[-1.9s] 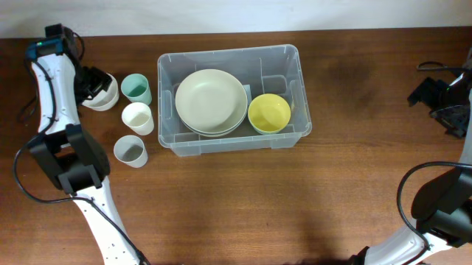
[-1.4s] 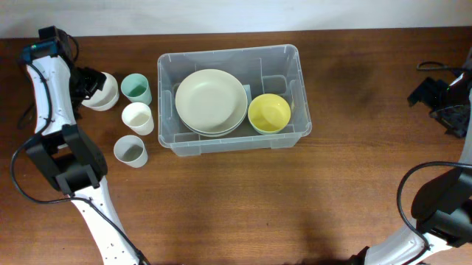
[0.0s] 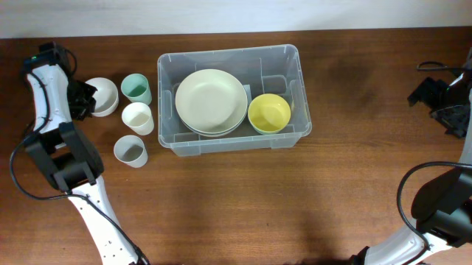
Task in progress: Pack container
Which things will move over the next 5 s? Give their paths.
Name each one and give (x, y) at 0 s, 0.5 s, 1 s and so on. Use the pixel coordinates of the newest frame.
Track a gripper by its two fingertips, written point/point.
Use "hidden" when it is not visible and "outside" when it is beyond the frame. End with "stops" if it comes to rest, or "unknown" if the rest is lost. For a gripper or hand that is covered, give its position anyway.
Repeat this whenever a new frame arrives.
white bowl: (100, 97) (82, 73) (84, 51) (166, 43) (240, 66) (275, 86) (277, 98) (273, 106) (270, 113) stops
robot's left gripper: (93, 115)/(93, 114) (77, 110)/(77, 110) (74, 63)/(74, 63) (173, 55)/(174, 55) (238, 72)/(238, 72) (263, 89)/(263, 89) (258, 94)/(258, 94) (256, 108)/(257, 108) (253, 106)/(259, 107) (250, 104)/(254, 105) (233, 88)/(248, 89)

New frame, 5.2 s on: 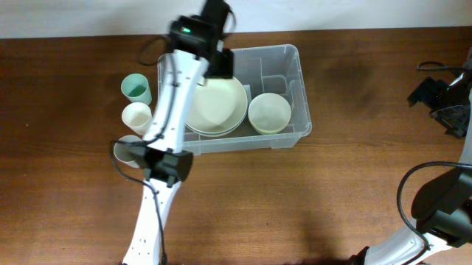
green cup: (136, 89) (136, 89) (136, 89) (136, 89) (136, 89) (134, 89) (130, 84) (89, 62) (140, 63) (208, 74) (235, 94)
robot's left gripper: (200, 71)/(226, 71) (118, 57)/(156, 46) (104, 84)/(140, 72) (100, 96)/(133, 82) (107, 106)/(137, 92) (119, 97)/(126, 93) (120, 86)/(120, 86) (70, 69)/(70, 69) (116, 46)/(116, 46) (203, 71)/(203, 71) (224, 85)/(224, 85)

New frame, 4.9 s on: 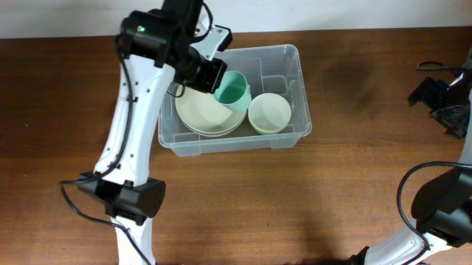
white bowl: (270, 113) (270, 113) (270, 114) (269, 114) (270, 113) (270, 113) (270, 113) (270, 113) (270, 112) (272, 105) (272, 102)
green cup: (232, 91) (247, 106) (248, 111) (246, 118) (244, 120) (238, 122) (238, 120) (241, 121) (244, 121) (248, 117) (249, 116)
robot's left gripper: (220, 84)/(220, 84) (236, 98)/(236, 98) (238, 102)/(238, 102) (237, 112)/(237, 112) (237, 110)/(237, 110) (226, 115)/(226, 115) (230, 112)/(230, 112) (229, 116)/(229, 116) (236, 115)/(236, 115) (240, 107)/(240, 107) (240, 107)/(240, 107)

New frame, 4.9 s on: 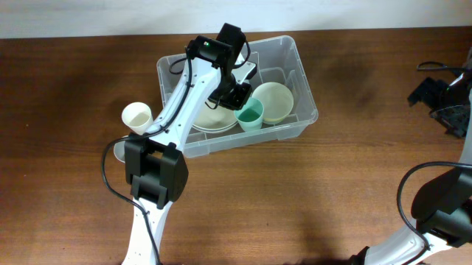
green cup: (249, 115) (250, 120) (251, 125) stops
cream cup: (138, 119) (138, 119) (138, 119) (138, 119) (138, 119) (138, 119) (138, 119) (137, 117) (131, 110) (157, 97) (206, 82)
robot's left gripper: (240, 107)/(240, 107) (235, 108)/(241, 110) (232, 103)/(243, 107) (202, 71)/(223, 75) (126, 67)/(150, 62) (118, 99)/(142, 91) (114, 120)/(136, 111) (123, 126)/(137, 121) (129, 117)/(129, 117) (69, 84)/(69, 84) (176, 52)/(176, 52)

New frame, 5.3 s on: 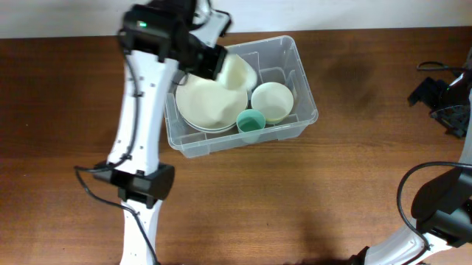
cream cup: (235, 72) (242, 105) (244, 106) (251, 118) stops
grey cup: hidden (131, 151) (131, 151) (131, 151) (131, 151) (131, 151) (131, 151) (131, 151) (132, 152) (134, 153) (107, 103)
robot's left gripper: (225, 71)/(225, 71) (232, 99)/(232, 99) (233, 99)/(233, 99) (232, 102)/(234, 103) (222, 95)/(236, 100) (148, 70)/(172, 71) (90, 113)/(120, 105) (98, 159)/(122, 146) (109, 168)/(131, 155) (122, 162)/(122, 162) (101, 122)/(101, 122)

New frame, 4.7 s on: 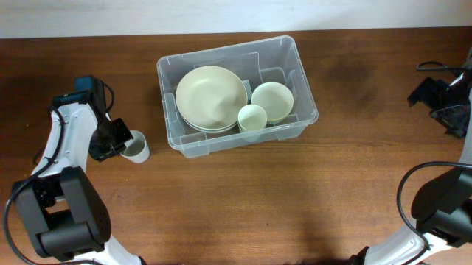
grey cup: (134, 146) (89, 74) (218, 66) (257, 102) (254, 107) (250, 113) (250, 116) (251, 118) stops
robot's left gripper: (121, 153)/(121, 153) (79, 81)/(79, 81) (204, 67)/(204, 67) (244, 99)/(244, 99) (239, 105)/(239, 105) (238, 108)/(238, 108) (219, 100)/(254, 110) (184, 73)/(224, 82) (82, 92)/(134, 84) (72, 123)/(125, 110) (129, 140)/(167, 129)

